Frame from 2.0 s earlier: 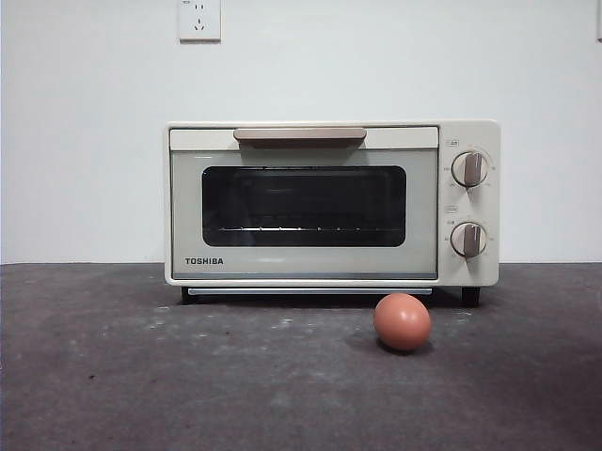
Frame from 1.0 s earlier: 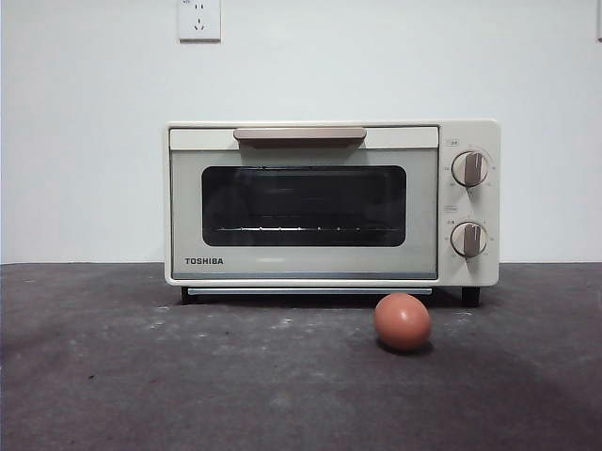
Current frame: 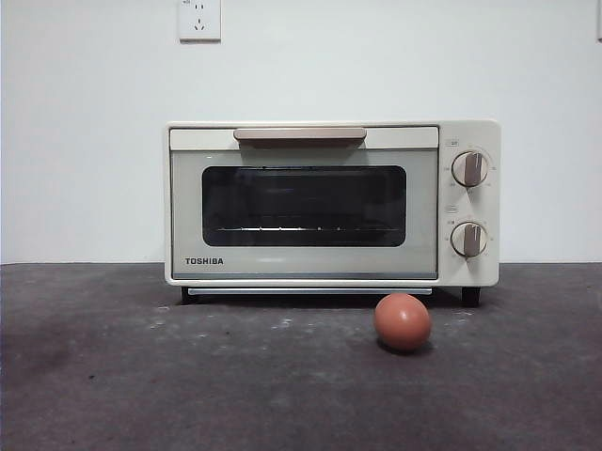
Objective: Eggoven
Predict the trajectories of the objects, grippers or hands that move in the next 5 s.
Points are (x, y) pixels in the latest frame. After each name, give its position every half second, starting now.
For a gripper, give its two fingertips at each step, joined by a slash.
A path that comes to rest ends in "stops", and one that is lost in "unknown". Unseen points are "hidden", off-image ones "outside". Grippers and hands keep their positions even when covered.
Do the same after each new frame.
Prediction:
brown egg: (403, 322) (403, 322) (403, 322) (403, 322) (411, 322) (460, 129) (530, 12) (553, 2) stops
oven door with window: (304, 202) (304, 202) (304, 202) (304, 202) (304, 202) (304, 202) (304, 202) (304, 202) (304, 202) (303, 225) (302, 278)
left gripper: outside outside outside outside outside (124, 23)/(128, 15) (235, 69)/(240, 63) (265, 111)/(270, 105) (274, 129)/(278, 123) (281, 153)/(287, 148) (288, 207)/(297, 203)
right gripper: outside outside (378, 270)/(455, 286) (363, 329)/(436, 335) (375, 339)/(431, 335) (415, 141)/(475, 147) (481, 18)/(531, 42) (514, 0)/(558, 13) (516, 0)/(560, 13) (516, 0)/(560, 13) (512, 0)/(556, 10)

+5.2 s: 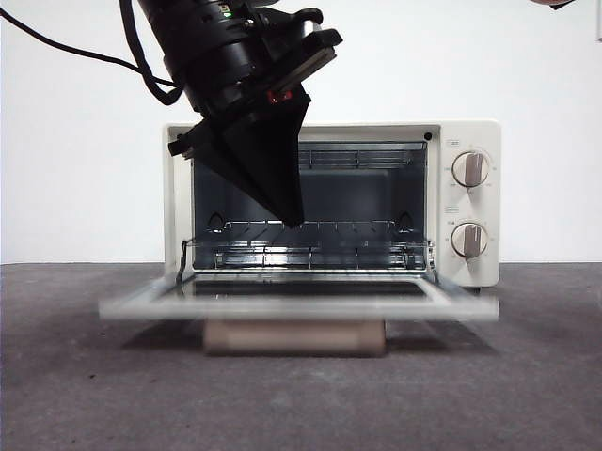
brown egg: (551, 0) (438, 70) (392, 194) (379, 213) (375, 220) (377, 220) (377, 220) (377, 220) (377, 220) (376, 216) (371, 201)
oven door with window: (301, 298) (301, 294) (301, 294) (301, 294) (301, 294) (301, 294) (301, 294) (301, 294) (301, 294) (301, 276) (303, 212)
left gripper: (291, 226)/(301, 223) (221, 47)/(229, 40) (34, 28)/(44, 19) (22, 23)/(32, 13) (23, 23)/(33, 13) (23, 23)/(33, 13) (38, 29)/(48, 19) (76, 128)/(83, 120) (115, 264)/(120, 258) (148, 300)/(153, 294) (178, 239)/(181, 231)
right gripper: (511, 0)/(555, 8) (396, 78)/(444, 98) (361, 200)/(401, 207) (351, 219)/(390, 225) (344, 224)/(388, 231) (341, 220)/(396, 229) (353, 161)/(401, 175) (367, 96)/(408, 116) outside outside outside

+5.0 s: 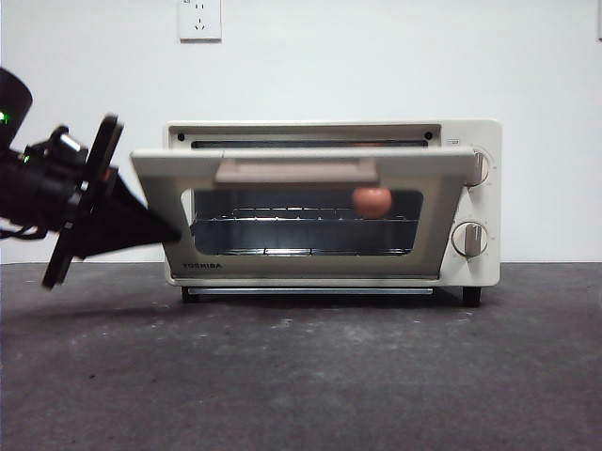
left gripper: (178, 241)/(181, 234) (189, 172)/(191, 166) (164, 112)/(167, 104) (90, 41)/(96, 32) (56, 20)/(62, 9) (56, 22)/(62, 10) outside outside outside outside outside

